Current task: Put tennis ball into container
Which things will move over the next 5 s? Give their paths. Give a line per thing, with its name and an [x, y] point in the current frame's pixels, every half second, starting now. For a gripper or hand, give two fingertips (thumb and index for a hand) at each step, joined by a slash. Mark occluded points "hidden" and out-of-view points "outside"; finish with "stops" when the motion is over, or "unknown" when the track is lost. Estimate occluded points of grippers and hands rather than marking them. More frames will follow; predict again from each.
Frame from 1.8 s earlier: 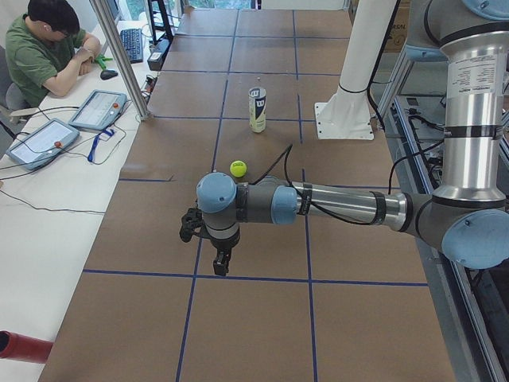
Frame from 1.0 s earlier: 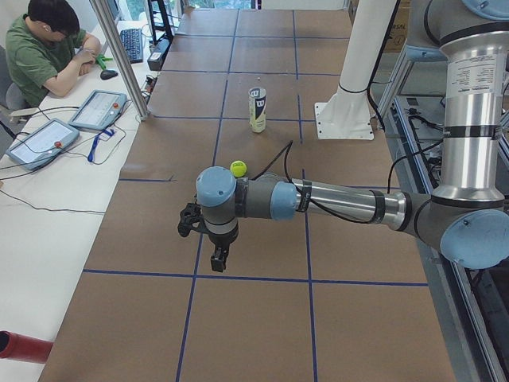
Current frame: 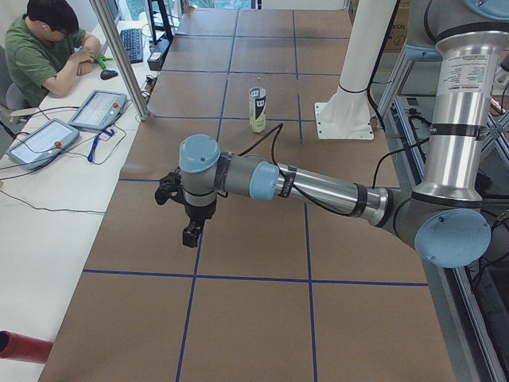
yellow tennis ball: hidden hidden [238, 169] [238, 169] [238, 169] [238, 169] [238, 169] [238, 169] [238, 169] [239, 165] [240, 156]
human hand on the left: [88, 53]/[94, 57] [89, 53]/[94, 57] [90, 53]/[95, 57] [90, 53]/[95, 57] [91, 53]/[97, 58] [99, 55]/[106, 59] stops
robot's left gripper: [192, 241]/[206, 217] [194, 205]/[203, 182] [209, 167]/[212, 148] [223, 162]/[225, 145] [230, 167]/[231, 151] [233, 171]/[233, 155] [235, 176]/[235, 161] [236, 178]/[237, 163] [237, 178]/[238, 163] stops

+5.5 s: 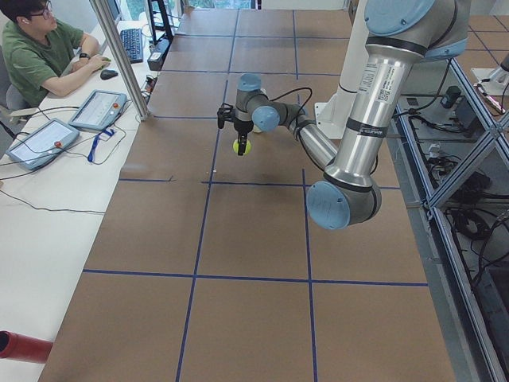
yellow tennis ball: [242, 146] [244, 126] [248, 111] [252, 99] [256, 88] [258, 86] [258, 93] stops
human hand on the left: [103, 57]/[109, 61] [87, 41]/[93, 43] [76, 35]/[81, 36] [67, 35]/[72, 35] [58, 35]/[63, 34] [55, 35]/[60, 33] [57, 34]/[62, 32] [59, 33]/[63, 32] stops
human hand on the right: [81, 62]/[76, 68] [81, 41]/[83, 44] outside outside outside outside outside outside outside outside outside
robot's left gripper: [241, 158]/[241, 147] [242, 137]/[242, 126] [251, 117]/[249, 106] [258, 103]/[255, 92] [259, 93]/[255, 84] [260, 92]/[256, 83] [260, 93]/[256, 83] [261, 93]/[255, 80] [261, 94]/[256, 81] [252, 116]/[252, 101] [231, 157]/[237, 140]

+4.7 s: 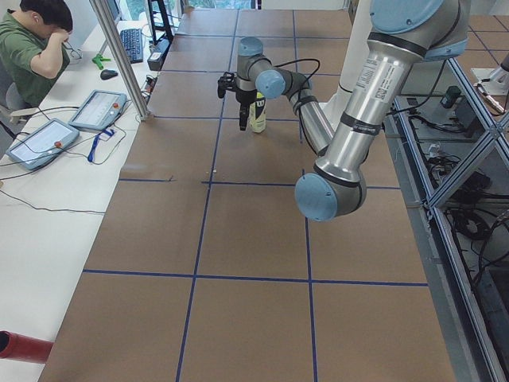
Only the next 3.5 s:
human hand on the left: [62, 33]/[67, 31] [61, 32]/[66, 31] [59, 31]/[64, 30] [61, 30]/[65, 28] [64, 27]/[67, 25] [67, 25]/[69, 21] [60, 23]/[61, 19] [55, 22]/[54, 17]
human hand on the right: outside outside [67, 31]/[71, 29] [68, 29]/[72, 26] [71, 26]/[73, 22] [74, 23]/[74, 18] [69, 18]/[68, 12] [65, 14]/[62, 6]
robot's left gripper: [244, 129]/[246, 114] [224, 175]/[232, 158] [211, 239]/[224, 217] [227, 288]/[236, 260] [234, 292]/[242, 262] [235, 294]/[242, 264] [231, 287]/[239, 257] [229, 284]/[238, 254]

